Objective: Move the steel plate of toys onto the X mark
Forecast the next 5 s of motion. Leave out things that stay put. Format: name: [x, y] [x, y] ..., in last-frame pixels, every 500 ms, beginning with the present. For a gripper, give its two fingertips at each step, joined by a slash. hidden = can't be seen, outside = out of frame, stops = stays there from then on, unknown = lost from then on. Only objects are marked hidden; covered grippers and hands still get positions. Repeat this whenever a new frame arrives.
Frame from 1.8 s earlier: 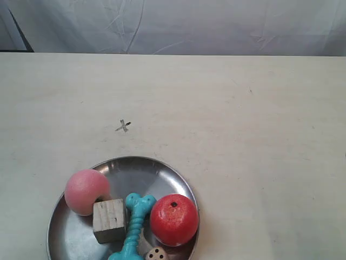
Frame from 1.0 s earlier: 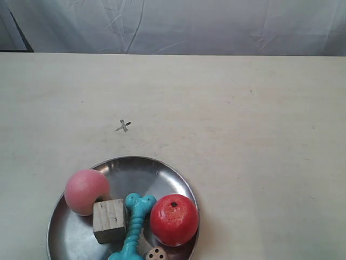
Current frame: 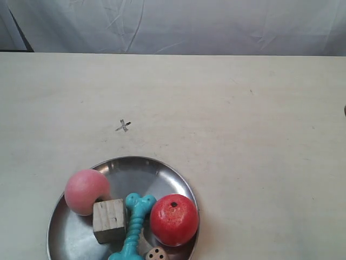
robot's left gripper: outside [5, 133]/[6, 132] [29, 173]/[29, 173] [41, 215]/[42, 215] [33, 215]/[33, 214] [33, 209]/[33, 209] [30, 211]/[45, 198] [37, 218]/[53, 207] [34, 216]/[51, 205] [42, 219]/[59, 210] [42, 226]/[59, 216]
robot's right gripper: outside [243, 189]/[243, 189] [224, 225]/[224, 225] [221, 229]/[221, 229] [219, 241]/[219, 241] [220, 240]/[220, 240] [221, 240]/[221, 240] [218, 227]/[218, 227] [216, 222]/[216, 222] [208, 242]/[208, 242] [195, 232]/[214, 237]

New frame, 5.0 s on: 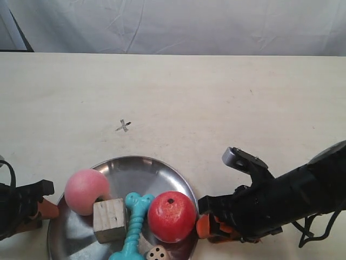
round steel plate: [123, 225] [123, 225] [122, 227] [117, 235] [118, 236] [115, 214] [111, 188] [108, 147] [112, 126] [115, 130] [114, 128]
pink toy peach: [87, 192] [86, 192] [85, 194] [79, 204] [79, 205] [78, 185] [75, 160] [72, 122] [79, 105] [86, 109] [87, 106]
red toy apple: [172, 217] [165, 217] [160, 219] [163, 222] [163, 222] [159, 200] [154, 173] [145, 129] [143, 109] [146, 116] [145, 116]
wooden cube: [110, 220] [109, 220] [106, 223] [102, 234] [102, 235] [101, 213] [98, 186] [94, 144] [99, 124] [104, 128] [103, 126]
turquoise toy bone: [134, 231] [132, 231] [131, 233] [129, 240] [130, 241] [127, 220] [124, 193] [119, 149] [121, 127] [125, 132] [123, 131]
small wooden die: [157, 257] [158, 258] [158, 259] [159, 259] [161, 259] [157, 238] [153, 211] [146, 162] [145, 137] [147, 143] [145, 143]
robot's left gripper: [42, 226]/[59, 216] [45, 227]/[62, 216] [45, 227]/[63, 217] [52, 227]/[63, 220] [54, 227]/[59, 225] [55, 212]/[59, 210] [52, 182]/[56, 180] [55, 142]/[59, 141] [65, 125]/[70, 123] [71, 126]/[75, 125] [68, 125]/[80, 119]
robot's right gripper: [195, 232]/[214, 237] [195, 232]/[213, 236] [185, 235]/[195, 238] [189, 236]/[191, 237] [189, 236]/[191, 236] [184, 213]/[185, 213] [175, 187]/[176, 188] [168, 129]/[169, 130] [162, 117]/[163, 118] [166, 126]/[168, 126] [166, 125]/[167, 125]

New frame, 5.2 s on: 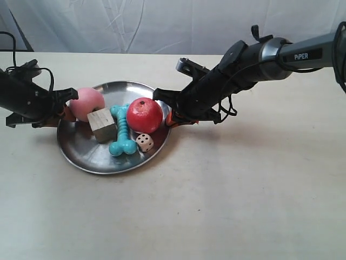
round steel plate: [114, 127] [113, 127] [111, 131] [109, 135] [110, 136] stops
pink toy peach: [87, 105] [87, 103] [91, 104] [94, 105] [96, 104] [106, 102] [109, 101] [101, 105] [93, 108] stops
wooden cube: [102, 125] [101, 124] [99, 129] [97, 133] stops
turquoise toy bone: [122, 130] [121, 129] [120, 133] [119, 137] [120, 137] [119, 139] stops
small wooden die: [144, 142] [144, 142] [142, 145] [142, 148] [143, 148] [144, 150] stops
robot's left gripper: [67, 124]/[80, 118] [66, 122]/[79, 118] [62, 123]/[81, 117] [61, 121]/[82, 115] [61, 122]/[82, 115] [62, 122]/[82, 115] [64, 101]/[68, 100] [51, 83]/[51, 83] outside outside outside
robot's right gripper: [166, 125]/[167, 125] [165, 124]/[166, 125] [164, 124]/[165, 125] [163, 126]/[164, 127] [165, 124]/[166, 124] [156, 116]/[178, 120] [179, 99]/[182, 99] [193, 91]/[193, 91] [251, 39]/[251, 39] [293, 74]/[294, 74] outside

